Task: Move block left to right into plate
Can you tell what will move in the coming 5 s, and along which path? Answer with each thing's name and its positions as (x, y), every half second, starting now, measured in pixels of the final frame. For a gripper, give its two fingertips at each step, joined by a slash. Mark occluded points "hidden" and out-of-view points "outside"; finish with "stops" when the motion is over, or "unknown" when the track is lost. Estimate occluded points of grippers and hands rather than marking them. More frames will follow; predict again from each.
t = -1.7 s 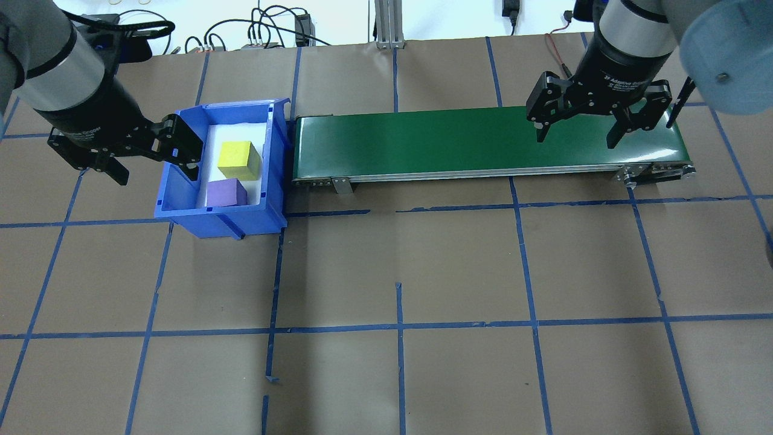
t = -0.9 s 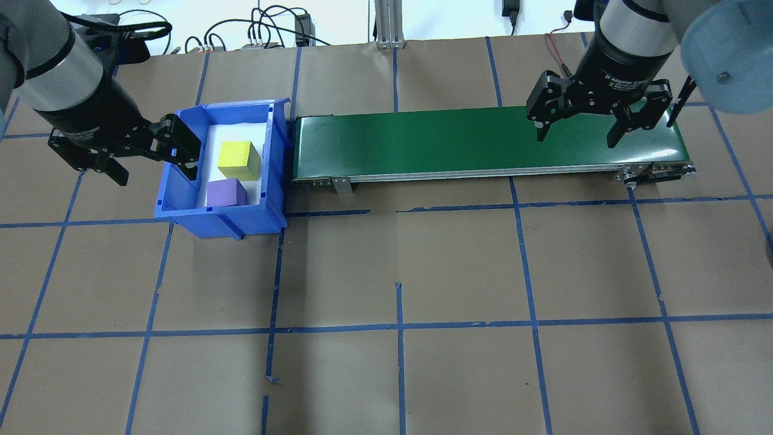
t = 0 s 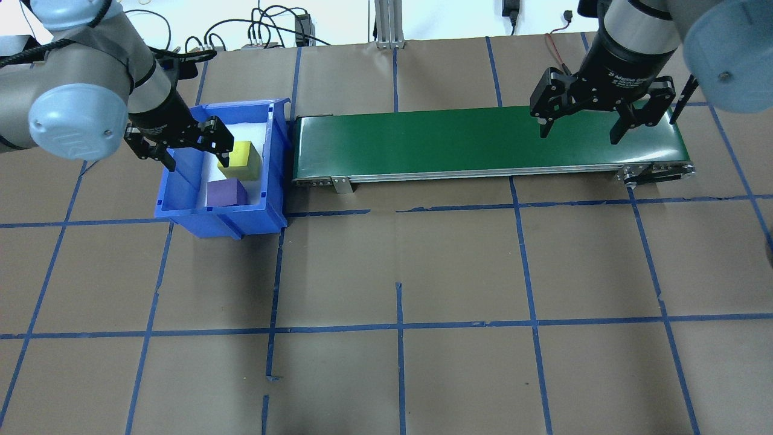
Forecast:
purple cube: (226, 196) (226, 196) (226, 196) (221, 189) (188, 140) (215, 124) (269, 121) (318, 127) (339, 132) (357, 130) (375, 130)
robot's left gripper: (178, 167)/(228, 163) (195, 176)/(241, 172) (219, 211)/(249, 208) (218, 195)/(237, 193) (187, 153)/(212, 151) (238, 127)/(261, 125) (296, 127)/(320, 124) (301, 136)/(341, 130) (275, 112)/(320, 108) (209, 103)/(255, 101) (201, 141)/(243, 134)

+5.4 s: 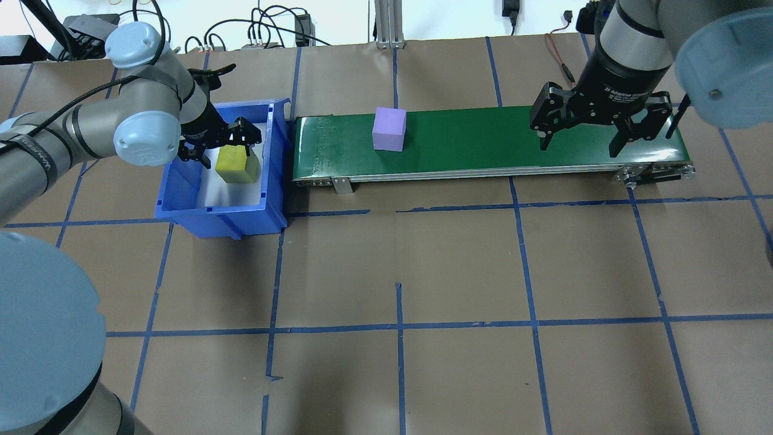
purple cube: (389, 129) (406, 128) (420, 128) (430, 128) (455, 126) (471, 125) (487, 124) (502, 124) (513, 123) (537, 123) (553, 122)
yellow cube: (237, 163) (236, 165) (236, 167) (235, 166) (230, 158) (225, 115) (272, 104) (307, 108) (312, 117) (340, 127) (354, 126)
robot's left gripper: (211, 164)/(252, 155) (210, 163)/(251, 154) (203, 150)/(245, 141) (220, 173)/(249, 167) (232, 170)/(240, 169) (220, 127)/(230, 127) (272, 113)/(283, 113) (294, 119)/(330, 117) (292, 128)/(333, 126) (234, 126)/(285, 123) (145, 158)/(210, 153)
robot's right gripper: (544, 146)/(608, 153) (592, 129)/(658, 139) (651, 120)/(717, 129) (649, 103)/(708, 113) (622, 94)/(672, 106) (608, 87)/(653, 100) (599, 89)/(642, 104) (595, 90)/(637, 105) (585, 90)/(623, 107) (581, 91)/(618, 111) (572, 91)/(606, 114)

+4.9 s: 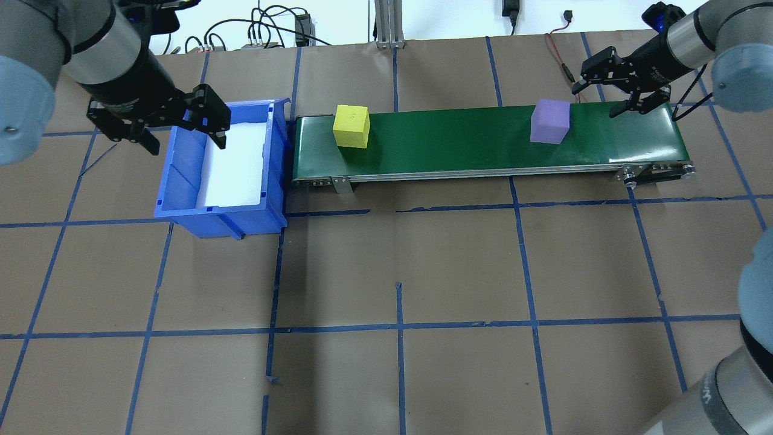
purple cube: (550, 122) (561, 121) (577, 121) (601, 121) (665, 127) (758, 146) hidden hidden hidden hidden hidden
yellow cube: (351, 127) (362, 126) (377, 126) (398, 124) (415, 124) (430, 123) (444, 123) (461, 122) (479, 121) (496, 121) (511, 120)
robot's left gripper: (165, 147)/(226, 142) (140, 170)/(206, 165) (129, 170)/(198, 165) (123, 177)/(194, 172) (122, 177)/(193, 172) (141, 178)/(209, 171) (139, 172)/(207, 167) (127, 175)/(198, 173) (126, 180)/(198, 177) (129, 180)/(199, 176) (114, 176)/(184, 170)
robot's right gripper: (575, 91)/(610, 113) (570, 91)/(603, 113) (569, 101)/(602, 123) (585, 124)/(592, 127) (643, 128)/(649, 129) (771, 165)/outside outside outside outside outside (706, 126)/(756, 136)

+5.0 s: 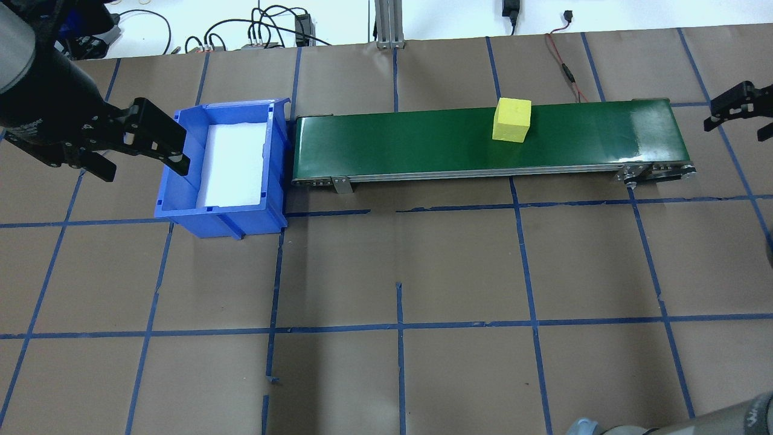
yellow cube: (511, 120) (528, 119) (543, 118) (560, 117) (579, 117) (595, 117) (624, 122) (690, 141) (755, 212) hidden hidden
robot's left gripper: (114, 176)/(184, 170) (108, 175)/(178, 170) (86, 181)/(155, 173) (79, 182)/(147, 173) (96, 184)/(161, 178) (166, 178)/(223, 173) (223, 161)/(277, 161) (219, 151)/(273, 153) (200, 146)/(255, 153) (190, 142)/(245, 148) (175, 140)/(232, 143)
robot's right gripper: (706, 126)/(756, 136) (639, 104)/(687, 117) (604, 102)/(649, 117) (598, 94)/(641, 110) (584, 93)/(622, 109) (577, 100)/(613, 115) (602, 122)/(611, 125) (678, 133)/(688, 134) (772, 237)/outside outside outside

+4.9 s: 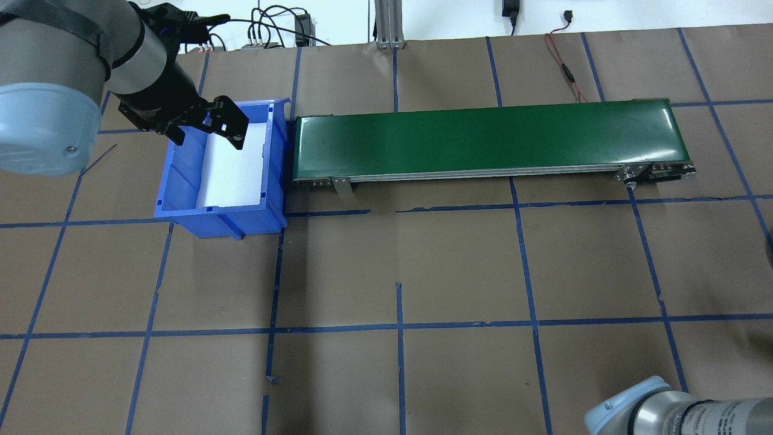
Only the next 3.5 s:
robot's left gripper: (180, 141)/(236, 144) (163, 142)/(222, 142) (163, 149)/(223, 143) (164, 151)/(224, 144) (166, 147)/(226, 140) (167, 143)/(227, 137) (176, 141)/(235, 134) (176, 144)/(235, 137)
robot's right gripper: outside outside outside (743, 172)/outside (625, 128)/(690, 139) (549, 145)/(611, 149) (547, 158)/(613, 156) (545, 148)/(611, 147)

